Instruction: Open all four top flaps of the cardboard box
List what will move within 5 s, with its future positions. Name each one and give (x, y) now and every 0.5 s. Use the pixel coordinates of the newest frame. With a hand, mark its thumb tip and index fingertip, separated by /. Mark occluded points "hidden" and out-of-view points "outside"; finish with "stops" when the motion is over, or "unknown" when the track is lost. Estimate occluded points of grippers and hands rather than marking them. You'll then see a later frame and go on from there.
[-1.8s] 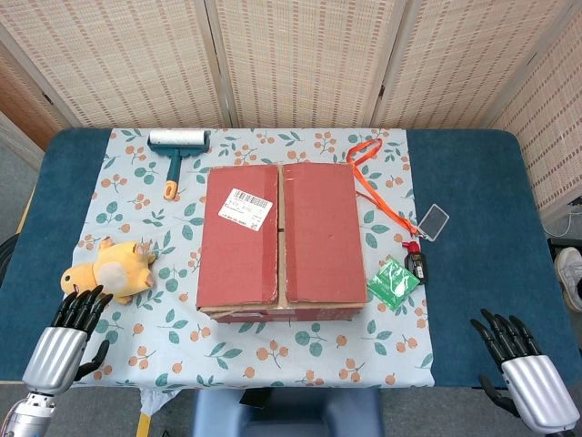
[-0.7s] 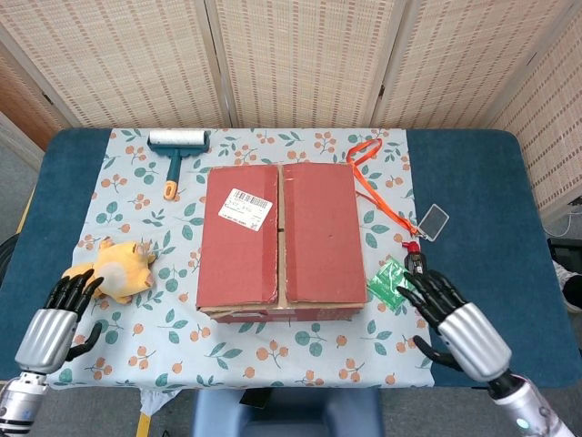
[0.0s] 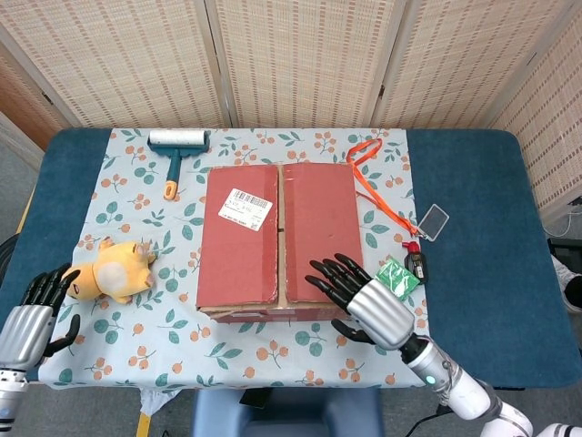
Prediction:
red cardboard box: (282, 242) (282, 242) (282, 242) (282, 241) (292, 240) stops
left hand: (77, 315)/(80, 270) (73, 312)/(77, 268) (68, 312)/(71, 267) (67, 312)/(70, 267) (78, 315)/(84, 272) (105, 327)/(116, 285) (160, 339)/(173, 293) (201, 333)/(217, 288) (228, 330)/(248, 286) (245, 322)/(266, 278) (252, 309)/(272, 265)
right hand: (332, 320)/(306, 277) (316, 308)/(287, 264) (300, 304)/(268, 257) (300, 293)/(271, 245) (372, 298)/(367, 249) (474, 352)/(487, 300) (460, 373)/(453, 319) (470, 373)/(463, 316) (486, 371)/(485, 314) (493, 369)/(496, 312) (494, 368)/(497, 310)

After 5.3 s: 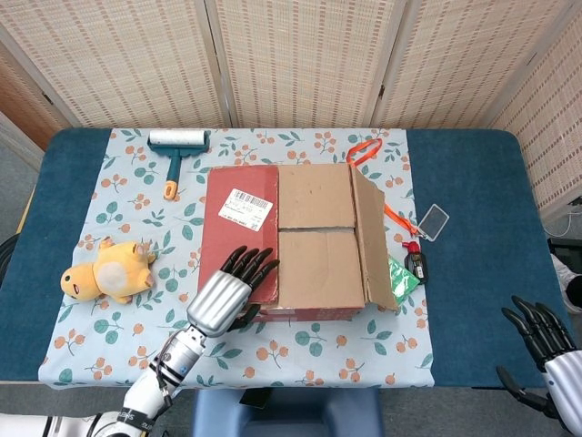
red cardboard box: (294, 242) (294, 242) (294, 241) (294, 239) (293, 239) (273, 239) (282, 243) stops
left hand: (258, 305)/(279, 261) (256, 301)/(277, 247) (253, 295)/(276, 241) (249, 276)/(269, 231) (212, 260)/(224, 210) (153, 257)/(157, 206) (123, 258)/(123, 207) (99, 252)/(100, 201) (92, 251)/(92, 199) (89, 249)/(90, 198) (85, 249)/(85, 197)
right hand: (498, 367)/(502, 309) (499, 367)/(504, 309) (489, 368)/(491, 310) (486, 369)/(485, 311) (482, 370)/(480, 311) (474, 363)/(471, 306) (439, 328)/(428, 273) (373, 265)/(351, 214) (324, 236)/(297, 191) (316, 233)/(290, 191) (310, 225)/(287, 182)

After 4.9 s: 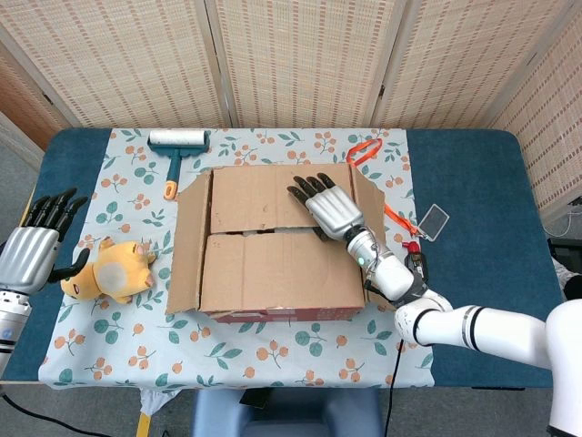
red cardboard box: (282, 243) (282, 243) (282, 239) (282, 227) (281, 228) (282, 242) (282, 242) (282, 242) (282, 242) (282, 242) (282, 248)
left hand: (86, 249)/(87, 198) (80, 249)/(76, 196) (80, 244)/(75, 190) (78, 238)/(75, 186) (81, 236)/(81, 185) (84, 234)/(84, 184) (88, 234)/(88, 185) (86, 235)/(87, 186) (87, 235)/(88, 186) (92, 232)/(91, 182) (116, 232)/(119, 183)
right hand: (313, 228)/(287, 188) (296, 214)/(284, 158) (312, 176)/(297, 120) (330, 139)/(321, 86) (337, 142)/(332, 91) (325, 175)/(319, 128) (320, 201)/(315, 158) (313, 226)/(306, 184) (308, 238)/(298, 193) (309, 251)/(294, 191) (337, 320)/(321, 248)

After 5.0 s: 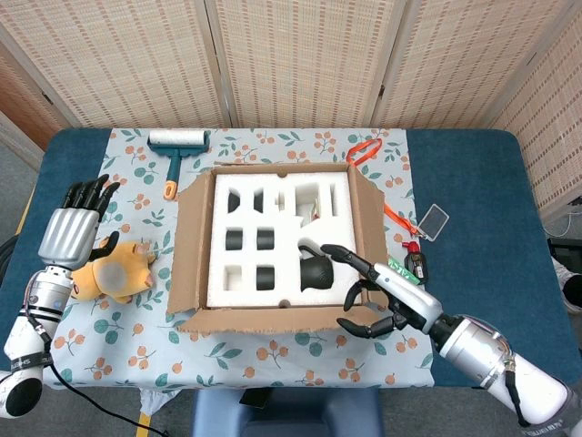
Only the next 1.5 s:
left hand: (116, 232)/(119, 183) (116, 239)/(119, 190) (96, 263)/(97, 215) (73, 290)/(66, 241)
right hand: (337, 320)/(321, 248) (365, 333)/(347, 265) (426, 306)/(410, 253) (460, 304)/(455, 252)

